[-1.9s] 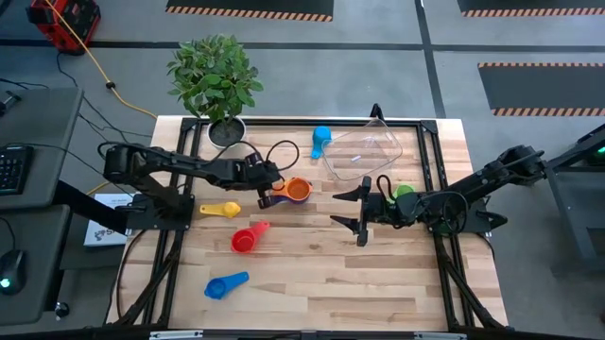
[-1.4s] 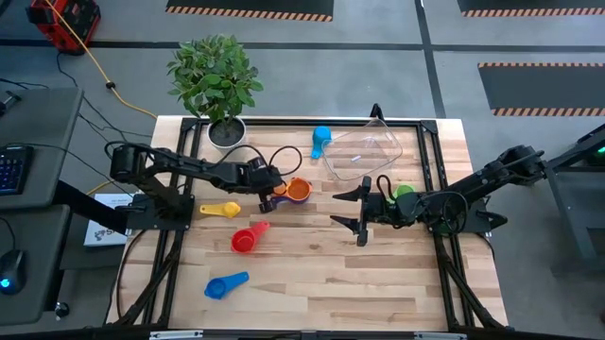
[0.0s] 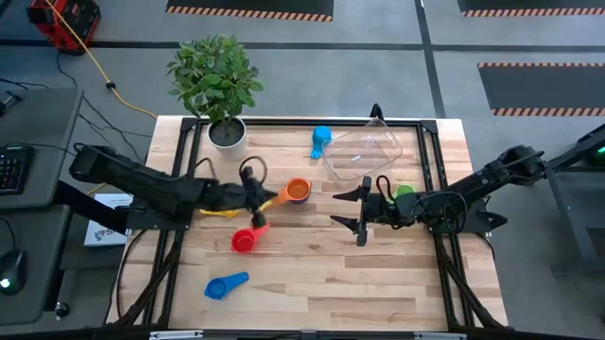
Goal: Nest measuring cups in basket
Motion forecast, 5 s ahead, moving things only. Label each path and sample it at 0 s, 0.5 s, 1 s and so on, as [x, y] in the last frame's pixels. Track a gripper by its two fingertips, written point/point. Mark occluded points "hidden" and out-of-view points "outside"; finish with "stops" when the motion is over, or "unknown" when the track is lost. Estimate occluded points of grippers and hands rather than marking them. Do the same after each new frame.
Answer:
red measuring cup: [248, 238] [248, 238] [248, 238] [248, 238] [248, 238] [248, 238] [248, 238] [248, 238] [252, 234] [272, 216] [293, 199]
robot's left gripper: [278, 195]/[278, 195] [280, 195]/[280, 196] [279, 194]/[280, 198] [278, 189]/[281, 205] [277, 189]/[280, 206] [275, 199]/[276, 216] [236, 224]/[239, 239] [237, 226]/[241, 241] [238, 231]/[239, 235] [268, 203]/[268, 204] [290, 180]/[290, 181]
robot's right gripper: [330, 216]/[333, 197] [329, 209]/[332, 191] [329, 208]/[332, 191] [329, 208]/[332, 191] [329, 208]/[332, 191] [329, 208]/[332, 191] [329, 208]/[332, 191] [329, 207]/[332, 190] stops

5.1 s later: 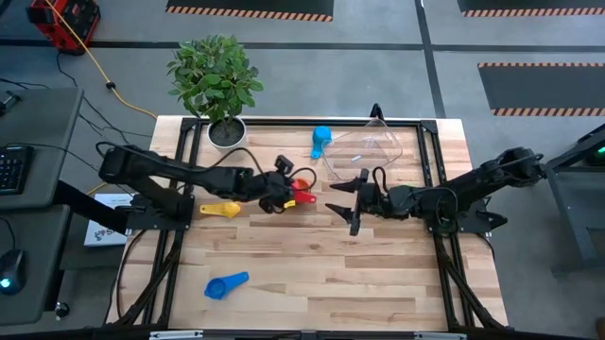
red measuring cup: [297, 195] [307, 184] [316, 177] [315, 176] [317, 178] [322, 169] [326, 161] [322, 157] [309, 160] [307, 162] [300, 163]
robot's left gripper: [294, 181]/[294, 181] [304, 175]/[304, 175] [308, 161]/[308, 161] [304, 163]/[304, 163] [309, 167]/[309, 167] [308, 166]/[308, 166] [304, 163]/[308, 172] [307, 175]/[312, 188] [303, 171]/[307, 182] [296, 164]/[297, 172] [297, 164]/[297, 171]
robot's right gripper: [326, 204]/[329, 187] [326, 208]/[330, 192] [325, 196]/[333, 183] [322, 189]/[330, 176] [323, 173]/[330, 161] [325, 169]/[325, 168] [333, 161]/[333, 161] [330, 161]/[330, 161] [313, 170]/[313, 170] [318, 179]/[318, 179] [309, 181]/[309, 181]

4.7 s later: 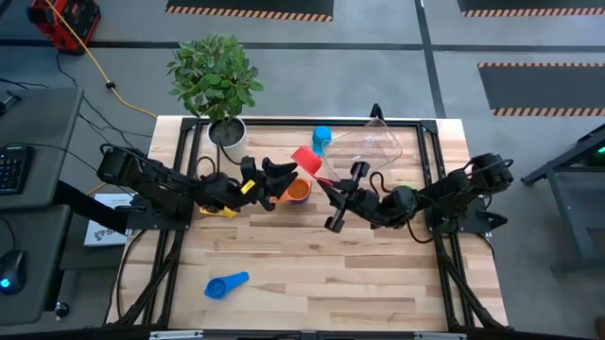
red measuring cup: [310, 163] [299, 164] [297, 164] [297, 162] [302, 161] [298, 172] [287, 189] [293, 189] [295, 188] [300, 188] [302, 188]
robot's left gripper: [297, 165]/[298, 173] [296, 163]/[296, 170] [296, 161]/[296, 164] [296, 157]/[296, 157] [296, 151]/[297, 151] [289, 164]/[289, 164] [284, 177]/[284, 177] [296, 176]/[296, 176] [299, 174]/[299, 174] [305, 171]/[303, 173] [307, 165]/[303, 172]
robot's right gripper: [319, 179]/[319, 179] [306, 180]/[306, 180] [306, 180]/[306, 180] [307, 178]/[309, 173] [320, 183]/[334, 169] [360, 175]/[373, 163] [359, 178]/[370, 165] stops

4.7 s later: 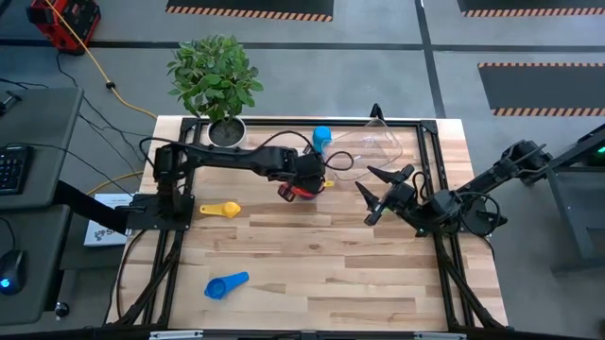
robot's left gripper: [309, 172]/[307, 175] [300, 163]/[298, 172] [281, 166]/[283, 173] [283, 169]/[283, 169] [283, 177]/[283, 178] [283, 180]/[283, 180] [273, 166]/[273, 166] [260, 164]/[260, 164] stops
robot's right gripper: [356, 182]/[367, 168] [355, 179]/[366, 166] [354, 179]/[365, 165] [349, 178]/[359, 164] [349, 178]/[359, 164] [349, 178]/[359, 164] [349, 177]/[359, 164] [345, 175]/[354, 162] [332, 123]/[333, 123] [325, 114]/[325, 114] [324, 127]/[324, 127]

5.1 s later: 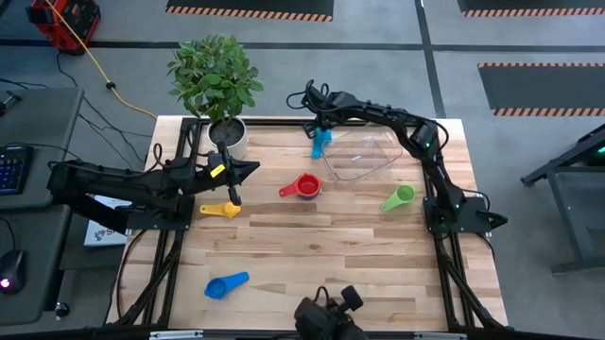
light blue measuring cup: [320, 140] [319, 141] [306, 151] [291, 161] [280, 167] [270, 191] [270, 222] [293, 238] [321, 249] [329, 245] [337, 241]
robot's right gripper: [324, 125]/[324, 125] [331, 128]/[331, 128] [316, 139]/[316, 139] [298, 150]/[298, 150] [287, 159]/[287, 159] [276, 181]/[276, 181] [273, 211]/[273, 211] [301, 234]/[301, 234] [329, 237]/[329, 237] [340, 230]/[340, 230] [331, 247]/[332, 241]

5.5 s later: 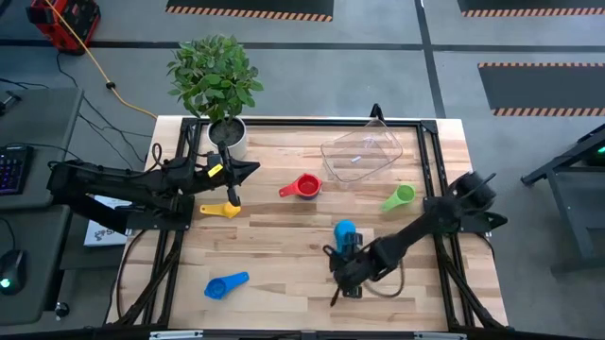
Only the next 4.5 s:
light blue measuring cup: [345, 237] [348, 232] [350, 227] [346, 214] [332, 190] [315, 187] [299, 185] [287, 183] [285, 187] [290, 192]
robot's left gripper: [260, 164]/[260, 164] [260, 164]/[260, 164] [260, 164]/[260, 164] [260, 164]/[260, 164] [262, 164]/[262, 164] [278, 168]/[281, 179] [284, 168]/[289, 183] [283, 167]/[284, 168] [283, 171]/[283, 171] [300, 182]/[300, 182]
robot's right gripper: [339, 273]/[340, 259] [341, 264]/[342, 251] [341, 250]/[341, 249] [349, 238]/[349, 238] [347, 206]/[347, 206] [322, 196]/[322, 196] [306, 200]/[306, 200] [305, 201]/[305, 201] [321, 193]/[326, 183] [319, 202]/[323, 192]

